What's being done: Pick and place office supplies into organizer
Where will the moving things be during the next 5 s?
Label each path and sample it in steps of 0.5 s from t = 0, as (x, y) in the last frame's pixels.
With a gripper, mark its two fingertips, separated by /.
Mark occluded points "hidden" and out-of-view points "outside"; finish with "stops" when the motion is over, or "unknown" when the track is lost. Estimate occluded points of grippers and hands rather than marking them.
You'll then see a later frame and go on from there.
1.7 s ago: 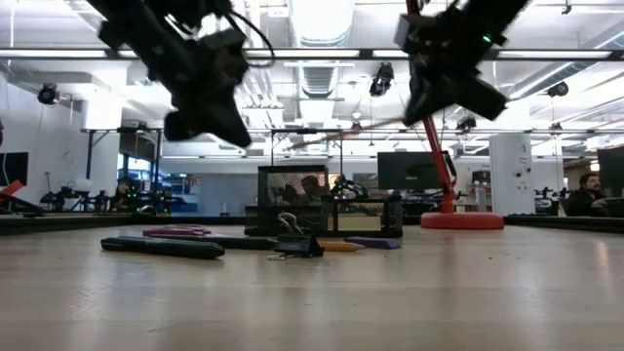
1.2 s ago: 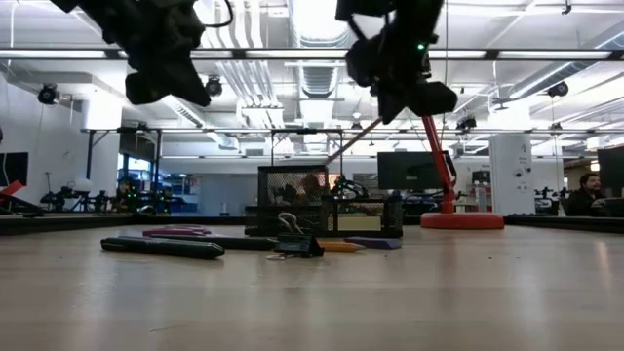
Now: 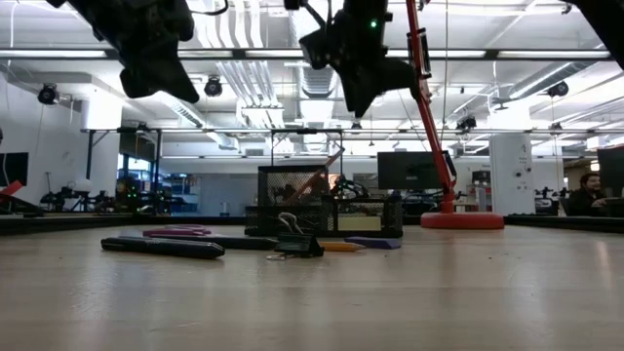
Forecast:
purple-handled scissors: (189, 234) (189, 234) (189, 234) (189, 234) (192, 234) (195, 233) (198, 233) (198, 233) (203, 233) (214, 209) (227, 147)
robot's left gripper: (196, 96)/(196, 96) (164, 142)/(164, 142) (172, 200)/(172, 200) (185, 199)/(178, 203) (209, 180)/(196, 191) (184, 209)/(164, 217) (194, 214)/(176, 220) (198, 223)/(181, 228) (188, 233)/(182, 234) (189, 205)/(184, 207) (207, 118)/(203, 121)
robot's right gripper: (357, 117)/(351, 112) (304, 95)/(308, 106) (324, 35)/(327, 46) (381, 70)/(383, 79) (381, 80)/(379, 87) (382, 83)/(381, 89) (393, 100)/(392, 105) (391, 99)/(390, 104) (392, 100)/(391, 105) (392, 100)/(390, 105) (386, 104)/(385, 106)

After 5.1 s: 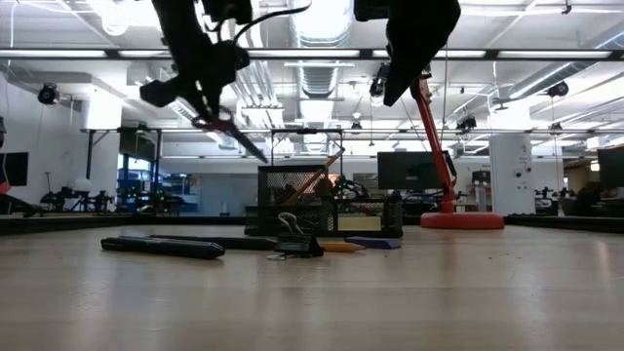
purple-handled scissors: (229, 135) (252, 139) (260, 133) (264, 124) (266, 120) (260, 144) (238, 183) (227, 217) (229, 227) stops
robot's left gripper: (215, 112)/(210, 115) (242, 108)/(238, 111) (249, 118)/(244, 121) (245, 97)/(241, 101) (251, 95)/(246, 99) (246, 110)/(238, 115) (246, 88)/(236, 97) (236, 98)/(229, 107) (201, 162)/(200, 161) (220, 185)/(218, 186) (215, 211)/(213, 212)
robot's right gripper: (387, 105)/(386, 107) (387, 105)/(386, 107) (387, 105)/(386, 106) (386, 107)/(385, 108) (384, 107)/(385, 108) (383, 107)/(385, 108) (384, 107)/(385, 108) (385, 107)/(387, 109) (387, 106)/(390, 110) (385, 123)/(387, 125) (394, 142)/(397, 142)

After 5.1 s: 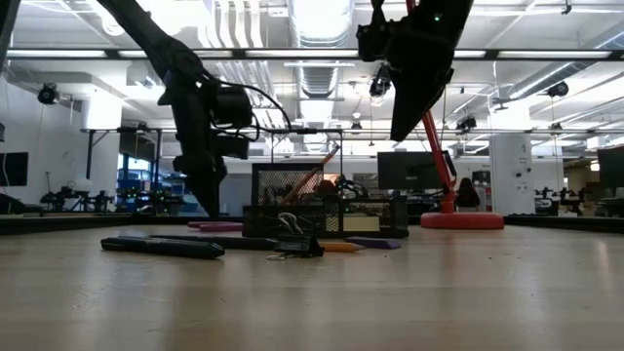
purple-handled scissors: (229, 227) (229, 227) (231, 227) (238, 188) (246, 148) (255, 119) (270, 132) (267, 162) (263, 156) stops
robot's left gripper: (215, 211)/(213, 212) (211, 230)/(209, 232) (216, 227)/(214, 228) (213, 150)/(212, 153) (214, 95)/(211, 99) (243, 91)/(238, 95) (254, 103)/(249, 106) (257, 109)/(249, 114) (254, 99)/(254, 99) (237, 60)/(237, 60) (183, 46)/(183, 46)
robot's right gripper: (394, 142)/(397, 142) (394, 142)/(397, 142) (393, 143)/(396, 143) (392, 145)/(396, 141) (392, 149)/(395, 144) (393, 150)/(395, 145) (399, 152)/(400, 146) (402, 155)/(403, 149) (410, 163)/(410, 157) (426, 163)/(419, 166) (402, 199)/(404, 201)

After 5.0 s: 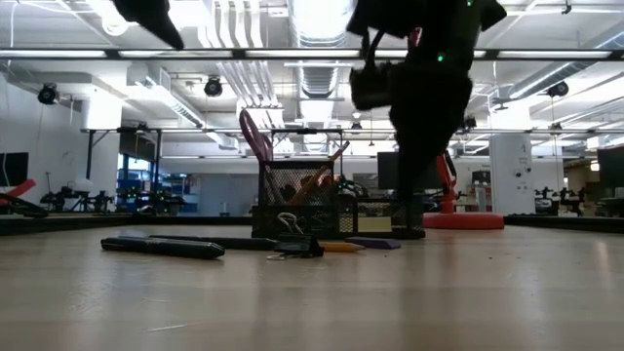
purple eraser: (372, 242) (372, 242) (372, 242) (372, 242) (366, 241) (353, 235) (344, 238) stops
robot's left gripper: (183, 46)/(183, 46) (139, 78)/(139, 78) (128, 80)/(128, 79) (127, 91)/(126, 91) (131, 87)/(131, 87) (132, 86)/(131, 86) (135, 87)/(135, 86) (135, 88)/(135, 88) (135, 94)/(135, 94) stops
robot's right gripper: (402, 199)/(404, 201) (380, 216)/(395, 218) (372, 249)/(384, 244) (364, 259)/(376, 255) (367, 267)/(373, 265) (364, 254)/(365, 254) (291, 136)/(292, 137) (338, 195)/(337, 194) (348, 241)/(347, 234) (340, 252)/(343, 246) (343, 253)/(344, 251)

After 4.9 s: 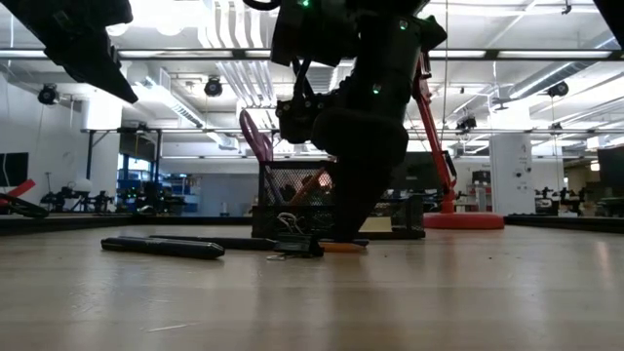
purple eraser: (342, 242) (342, 242) (303, 174) (298, 174) (290, 179) (288, 193) hidden hidden hidden hidden hidden
robot's right gripper: (343, 253)/(344, 251) (342, 248)/(343, 246) (303, 177)/(305, 176) (295, 176)/(296, 174) (284, 180)/(286, 178) (284, 181)/(292, 176) (321, 175)/(308, 173) (283, 182)/(290, 179) (294, 200)/(307, 195) (291, 236)/(303, 225) (287, 245)/(297, 237)

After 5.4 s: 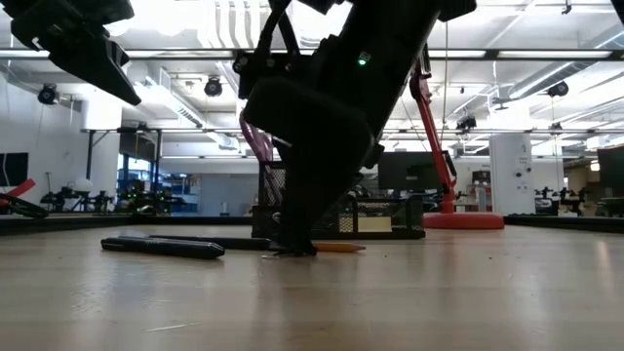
black binder clip: (292, 242) (285, 239) (289, 209) (293, 178) (290, 187) (303, 200) (311, 211) (316, 217) stops
robot's left gripper: (138, 98)/(138, 98) (138, 98)/(138, 98) (139, 98)/(139, 98) (140, 99)/(139, 99) (141, 111)/(141, 111) (142, 112)/(142, 112) (142, 110)/(142, 110) (140, 110)/(140, 110) (133, 114)/(133, 114) (158, 116)/(158, 115) (188, 104)/(188, 104)
robot's right gripper: (284, 241)/(291, 236) (285, 225)/(285, 225) (300, 124)/(300, 124) (290, 171)/(290, 171) (287, 180)/(287, 180) (297, 191)/(305, 191) (276, 155)/(284, 158) (287, 178)/(291, 179) (347, 210)/(353, 209) (361, 207)/(361, 207) (362, 244)/(362, 244)

